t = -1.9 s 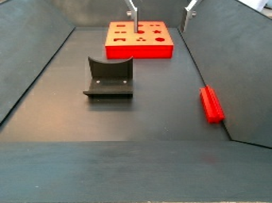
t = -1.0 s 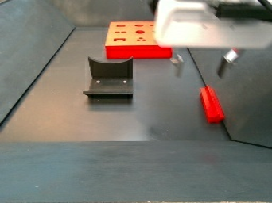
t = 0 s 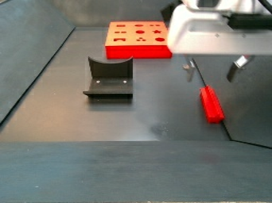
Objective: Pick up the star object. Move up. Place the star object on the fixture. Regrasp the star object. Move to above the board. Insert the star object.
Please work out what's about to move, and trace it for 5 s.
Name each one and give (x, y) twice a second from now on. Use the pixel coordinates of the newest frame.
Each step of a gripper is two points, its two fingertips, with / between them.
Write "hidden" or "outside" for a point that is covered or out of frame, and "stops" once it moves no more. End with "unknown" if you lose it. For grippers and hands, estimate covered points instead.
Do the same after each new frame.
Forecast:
red star-shaped peg: (212, 104) (212, 104) (211, 104) (210, 105) (202, 105) (197, 105) (196, 104) (196, 102) (195, 101) (194, 101) (198, 91)
gripper: (191, 80)/(227, 80) (189, 90)/(223, 91) (186, 97)/(218, 98) (179, 98)/(211, 99) (170, 97)/(202, 99) (165, 97)/(197, 99) (177, 103)/(209, 103) (177, 104)/(209, 104) (185, 101)/(199, 101) (184, 100)/(198, 100) (184, 95)/(199, 95)

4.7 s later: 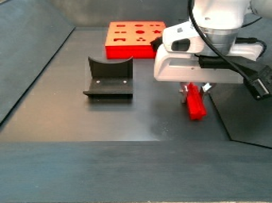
red star-shaped peg: (195, 101) (200, 83) (206, 65) (208, 48) (205, 30) (181, 24) (162, 22) (145, 21) (127, 20) (110, 20) (111, 45)
gripper: (184, 100)/(198, 101) (186, 89)/(201, 89) (190, 70)/(206, 71) (196, 47)/(215, 48) (189, 32)/(207, 33) (168, 26)/(185, 28) (149, 23)/(166, 25) (135, 21)/(151, 22) (119, 19)/(135, 20) (103, 18)/(120, 18) (103, 40)/(118, 39)

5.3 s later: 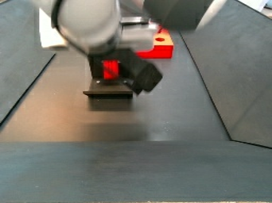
red star-shaped peg: (111, 60) (109, 72) stops
gripper: (103, 56)/(117, 55) (103, 70)/(116, 69) (91, 60)/(122, 59) (87, 36)/(122, 35) (88, 9)/(124, 6) (89, 7)/(124, 4) (89, 9)/(125, 5) (89, 8)/(126, 6) (89, 7)/(127, 5) (89, 5)/(127, 3) (90, 9)/(128, 6)

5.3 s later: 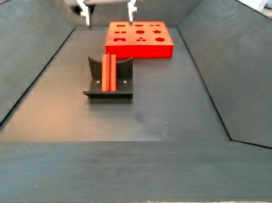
red star-shaped peg: (109, 72) (109, 72) (109, 72) (110, 72) (113, 65) (117, 44) (121, 20) hidden hidden hidden hidden
gripper: (94, 28)/(129, 25) (96, 51)/(129, 48) (98, 67)/(128, 65) (96, 69)/(127, 67) (107, 61)/(121, 60) (110, 40)/(126, 38) (112, 12)/(130, 10) outside outside outside outside

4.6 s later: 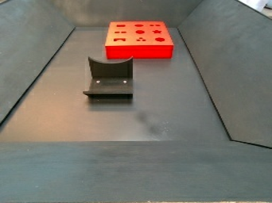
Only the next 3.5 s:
red star-shaped peg: hidden hidden hidden (153, 1) (155, 10) (155, 18) (156, 19) (157, 24)
gripper: outside outside outside outside (150, 2)/(161, 3) (150, 12)/(160, 14) (152, 12)/(161, 14) (153, 18)/(162, 20)

